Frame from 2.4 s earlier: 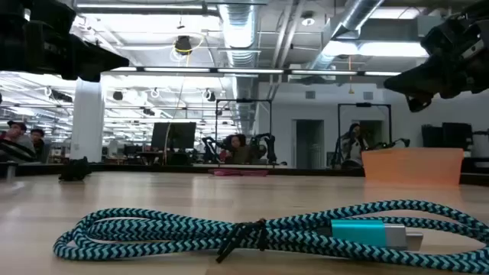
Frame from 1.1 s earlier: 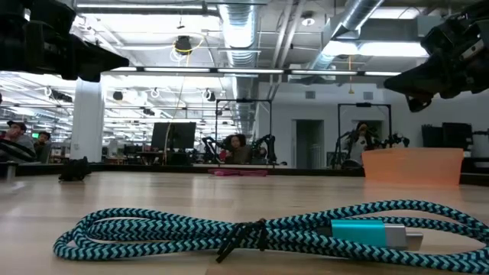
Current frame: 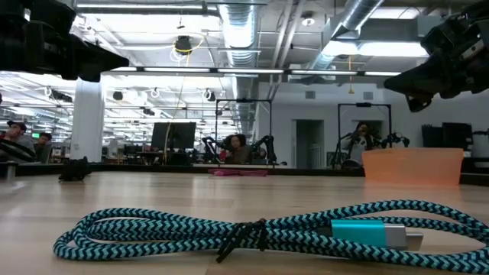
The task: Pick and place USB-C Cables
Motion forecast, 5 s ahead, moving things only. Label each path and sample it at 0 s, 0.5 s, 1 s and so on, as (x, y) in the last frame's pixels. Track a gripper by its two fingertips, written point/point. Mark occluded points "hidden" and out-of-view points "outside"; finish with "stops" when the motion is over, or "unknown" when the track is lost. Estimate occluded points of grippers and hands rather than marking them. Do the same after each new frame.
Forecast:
robot's left gripper: (129, 65)/(129, 65) (129, 65)/(129, 65) (131, 69)/(131, 69) (149, 83)/(149, 83) (212, 106)/(212, 106) (232, 142)/(233, 142) (229, 143)/(232, 144) (220, 148)/(223, 150) (217, 150)/(219, 152) (233, 136)/(235, 137) (232, 161)/(233, 163)
robot's right gripper: (387, 85)/(385, 87) (388, 86)/(385, 87) (386, 35)/(384, 38) (384, 25)/(382, 28) (367, 52)/(366, 54) (350, 76)/(350, 79) (335, 78)/(334, 81) (298, 86)/(302, 91) (303, 82)/(309, 90) stops

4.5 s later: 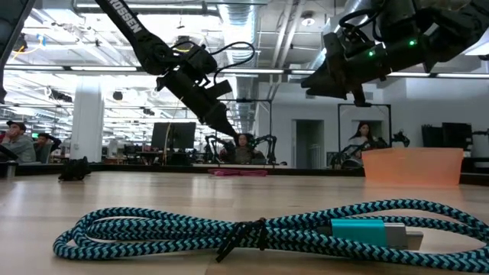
pink cable bundle: (238, 173) (238, 173) (236, 173) (262, 149) (306, 109) (367, 101) (385, 92) (394, 98) (403, 108) (413, 119) (396, 118)
robot's left gripper: (233, 136)/(235, 137) (232, 161)/(233, 163) (229, 176)/(230, 176) (247, 163)/(247, 163) (308, 109)/(308, 109) (372, 103)/(372, 103) (394, 88)/(394, 88) (386, 124)/(386, 124) (390, 108)/(390, 108) (414, 129)/(414, 129) (391, 115)/(391, 115)
robot's right gripper: (303, 83)/(309, 90) (303, 80)/(308, 88) (304, 85)/(309, 92) (303, 69)/(308, 76) (332, 12)/(334, 22) (358, 6)/(356, 17) (380, 3)/(375, 16) (381, 9)/(376, 21) (381, 13)/(377, 25) (381, 17)/(377, 28) (381, 17)/(377, 27)

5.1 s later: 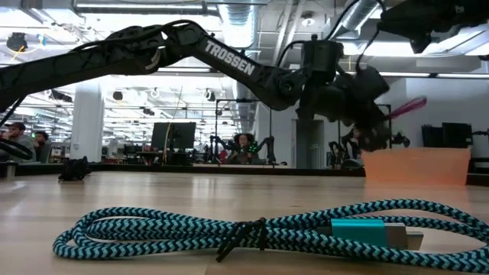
pink cable bundle: (391, 117) (394, 141) (393, 141) hidden hidden hidden hidden hidden hidden hidden hidden
robot's left gripper: (386, 117)/(386, 118) (378, 130)/(378, 130) (384, 121)/(381, 125) (393, 113)/(388, 120) (385, 86)/(383, 107) (370, 101)/(375, 121) (344, 115)/(353, 121) (324, 139)/(327, 142) (337, 138)/(337, 139) (346, 144)/(346, 144) (305, 106)/(305, 106)
robot's right gripper: (381, 18)/(377, 28) (381, 18)/(377, 28) (382, 19)/(378, 29) (382, 20)/(378, 30) (382, 21)/(378, 31) (382, 20)/(378, 31) (382, 22)/(378, 32) (385, 33)/(381, 43) (399, 33)/(392, 44) (406, 33)/(398, 44) (397, 29)/(391, 40)

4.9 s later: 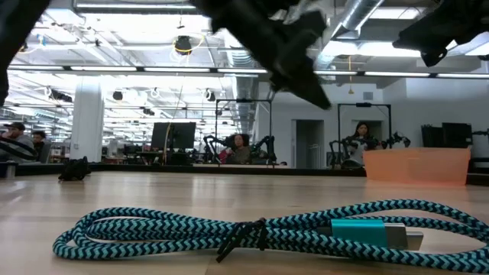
black cable bundle with red tie: (75, 170) (75, 170) (75, 170) (75, 170) (75, 170) (69, 170) (91, 170) (142, 166) (200, 126) (279, 105) (338, 101)
robot's left gripper: (324, 108)/(324, 108) (221, 96)/(221, 96) (140, 93)/(140, 93) (88, 132)/(106, 133) (79, 135)/(108, 136) (50, 172)/(81, 172) (86, 173)/(109, 175) (132, 169)/(137, 169) (197, 122)/(198, 122) (275, 112)/(275, 112) (330, 102)/(330, 102)
robot's right gripper: (400, 35)/(394, 45) (373, 30)/(370, 41) (342, 36)/(342, 43) (334, 24)/(338, 31) (327, 56)/(332, 61) (342, 51)/(345, 59) (359, 59)/(361, 64) (361, 55)/(362, 59) (369, 43)/(369, 50) (387, 21)/(384, 31) (410, 12)/(406, 23)

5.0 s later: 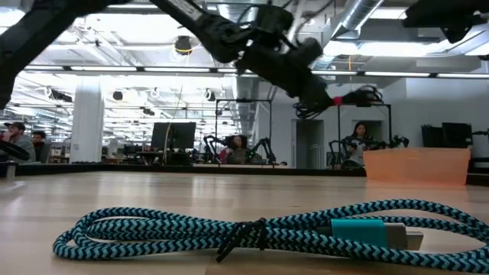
black cable bundle with red tie: (338, 101) (362, 109) (380, 125) (383, 122) hidden hidden hidden hidden hidden hidden hidden
robot's left gripper: (330, 102)/(330, 102) (353, 103)/(353, 103) (372, 117)/(372, 118) (377, 115)/(375, 119) (380, 92)/(379, 108) (374, 90)/(378, 104) (396, 102)/(399, 110) (380, 107)/(380, 107) (365, 130)/(365, 130) (308, 95)/(308, 95) (252, 34)/(252, 34)
robot's right gripper: (410, 12)/(406, 23) (415, 8)/(410, 20) (413, 12)/(409, 22) (413, 15)/(409, 24) (414, 15)/(409, 24) (414, 15)/(409, 24) (414, 15)/(410, 24) (418, 12)/(413, 22) (419, 24)/(415, 33) (407, 28)/(405, 36) (378, 47)/(380, 53)

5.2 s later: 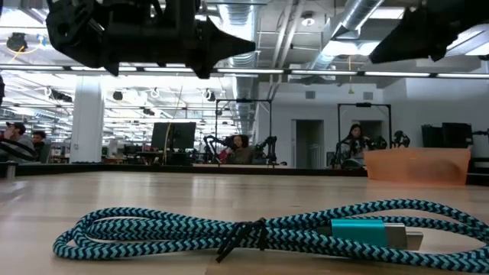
robot's left gripper: (256, 49)/(256, 49) (256, 47)/(256, 47) (214, 18)/(214, 18) (187, 12)/(187, 12) (143, 38)/(141, 35) (121, 69)/(107, 57) (163, 103)/(136, 95) (161, 148)/(135, 144) (164, 149)/(139, 146) (164, 151)/(138, 149) (160, 207)/(131, 215)
robot's right gripper: (368, 57)/(371, 61) (340, 63)/(342, 69) (341, 17)/(340, 33) outside/(340, 18) outside/(339, 18) (300, 27)/(300, 44) (301, 29)/(302, 46) (305, 28)/(305, 45) stops

